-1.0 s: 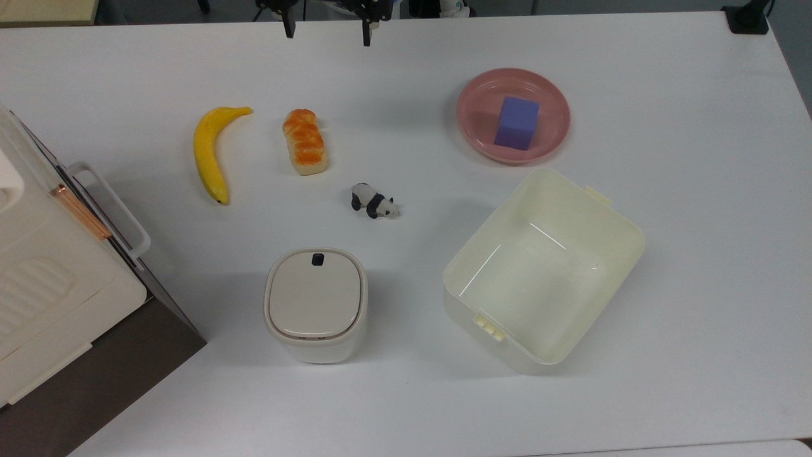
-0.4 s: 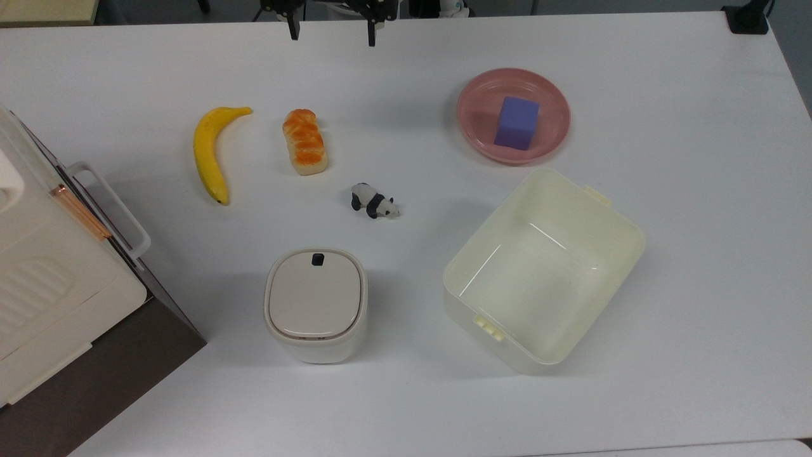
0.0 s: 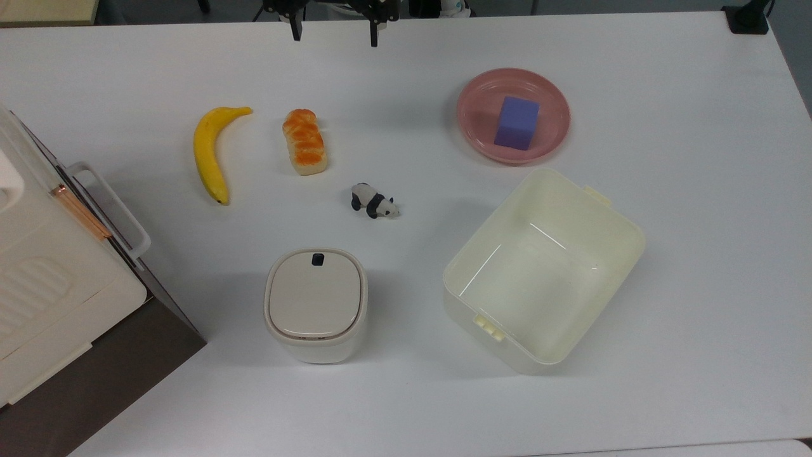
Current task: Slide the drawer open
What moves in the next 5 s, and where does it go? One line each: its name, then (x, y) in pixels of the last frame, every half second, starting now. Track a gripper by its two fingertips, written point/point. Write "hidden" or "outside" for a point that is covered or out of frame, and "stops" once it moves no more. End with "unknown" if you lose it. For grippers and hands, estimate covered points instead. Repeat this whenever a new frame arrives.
gripper: (302, 36)/(372, 42) (334, 42)/(404, 43) (339, 53)/(408, 53) (313, 67)/(379, 49) (243, 101)/(307, 80) (166, 153)/(231, 135) (133, 169)/(198, 149) (128, 192)/(191, 172) (123, 192)/(187, 173) (119, 199)/(179, 180) (104, 204)/(160, 188)

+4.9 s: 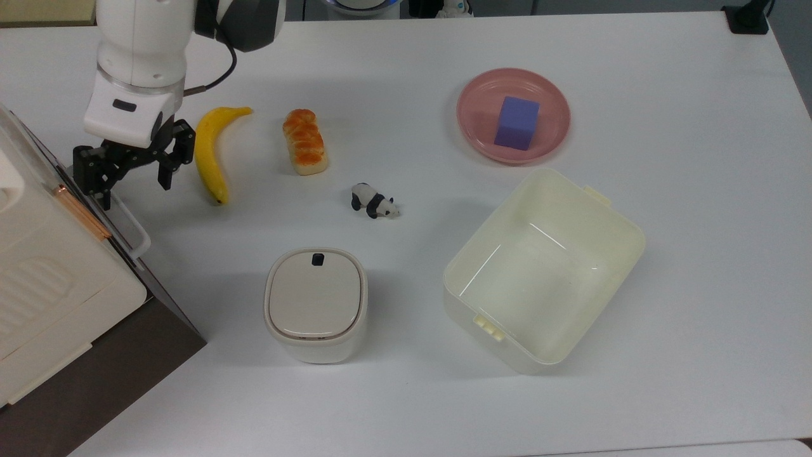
brown wooden drawer with white handle: (57, 234) (60, 232) (63, 230) (62, 230) (58, 232) (48, 232) (33, 230) (38, 226) (61, 213) (108, 199) (108, 199)
gripper: (105, 205)/(163, 188) (112, 204)/(143, 195) (115, 202)/(129, 198) (116, 202)/(125, 199) (112, 201)/(121, 199) (102, 202)/(111, 200) (83, 199)/(92, 197) (88, 197)/(97, 195) (112, 182)/(121, 179) (161, 163)/(175, 158) (175, 161)/(201, 152)

